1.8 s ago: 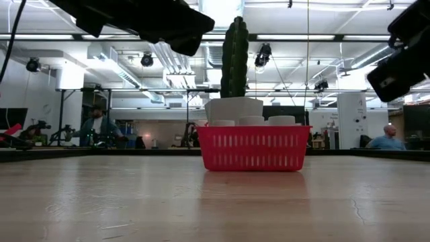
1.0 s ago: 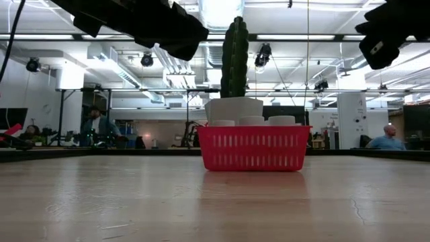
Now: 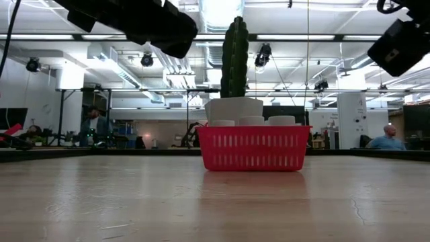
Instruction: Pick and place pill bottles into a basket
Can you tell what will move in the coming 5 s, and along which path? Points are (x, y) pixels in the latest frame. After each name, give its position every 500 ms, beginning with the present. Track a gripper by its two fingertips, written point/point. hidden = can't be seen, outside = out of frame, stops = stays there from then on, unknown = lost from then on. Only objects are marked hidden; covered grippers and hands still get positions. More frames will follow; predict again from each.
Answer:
robot's left gripper: (194, 31)/(194, 31) (192, 34)/(192, 34) (192, 35)/(192, 35) (192, 35)/(192, 35) (189, 37)/(189, 37) (168, 29)/(167, 29) (157, 56)/(157, 56) stops
robot's right gripper: (424, 13)/(392, 43) outside outside outside outside outside outside outside outside outside/(425, 30) outside

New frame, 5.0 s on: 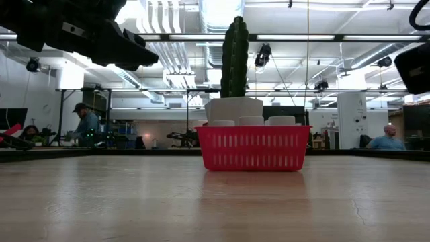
robot's left gripper: (157, 56)/(157, 55) (157, 56)/(157, 56) (157, 56)/(157, 56) (157, 56)/(157, 56) (156, 58)/(156, 58) (156, 58)/(156, 58) (155, 66)/(155, 66) (155, 64)/(155, 64) stops

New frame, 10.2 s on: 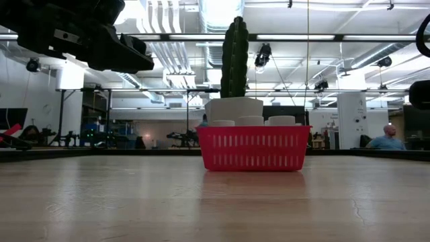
white pill bottle: hidden hidden hidden (340, 48) (311, 49) (289, 45) (280, 41) (274, 36) (269, 33) (265, 32) (266, 31)
robot's left gripper: (152, 62)/(152, 62) (153, 62)/(153, 62) (157, 46)/(157, 46) (160, 41)/(150, 38) (175, 35)/(156, 42) (217, 26)/(205, 46) (243, 6)/(232, 39) outside/(240, 33) outside/(247, 23) (258, 1)/(247, 34) (270, 16)/(260, 48)
robot's right gripper: outside outside outside (395, 91)/(363, 88) (309, 60)/(296, 61) (293, 64)/(283, 65) (281, 57)/(272, 59) (277, 50)/(267, 53) (270, 45)/(262, 49) (266, 44)/(258, 49) (265, 41)/(256, 46)

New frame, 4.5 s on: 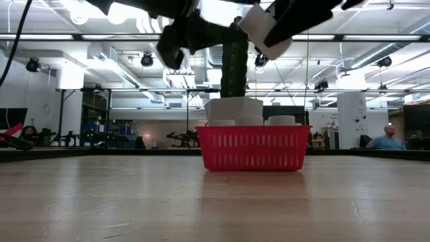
white pill bottle: (265, 32) (266, 31) (266, 30) (265, 31) (265, 32) (266, 31) (266, 33) (264, 37) (261, 41) (245, 42) (227, 42)
robot's left gripper: (256, 2)/(245, 36) (271, 15)/(261, 47) (268, 15)/(258, 47) (266, 7)/(256, 40) (265, 8)/(255, 40) (263, 14)/(256, 38) (262, 18)/(255, 38) (260, 21)/(254, 39) (258, 26)/(252, 44) (249, 25)/(242, 42) (221, 46)/(214, 60)
robot's right gripper: (268, 46)/(260, 50) (265, 41)/(256, 46) (267, 44)/(259, 49) (267, 45)/(259, 49) (266, 46)/(258, 50) (267, 46)/(258, 50) (268, 45)/(259, 50) (263, 47)/(255, 52) (269, 40)/(256, 52) (269, 41)/(255, 51) (280, 55)/(264, 60)

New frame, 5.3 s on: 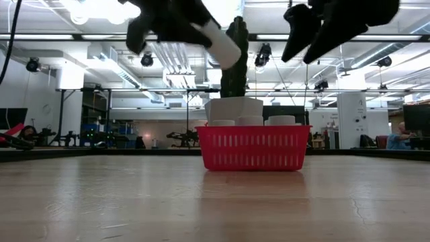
white pill bottle: (216, 42) (206, 1) (201, 4) (204, 24) (211, 62) (216, 94) (217, 104) (217, 114) (217, 126) (217, 134) (218, 132)
robot's left gripper: (216, 31)/(210, 43) outside outside (208, 26)/(203, 20) (210, 60)/(204, 56) (218, 78)/(212, 75) (222, 91)/(215, 89) (220, 102)/(214, 101) (221, 113)/(215, 112) (224, 116)/(216, 114) (224, 115)/(215, 114)
robot's right gripper: (305, 63)/(285, 62) (288, 35)/(291, 27) outside/(303, 11) (321, 10)/(309, 23) (326, 29)/(314, 38) stops

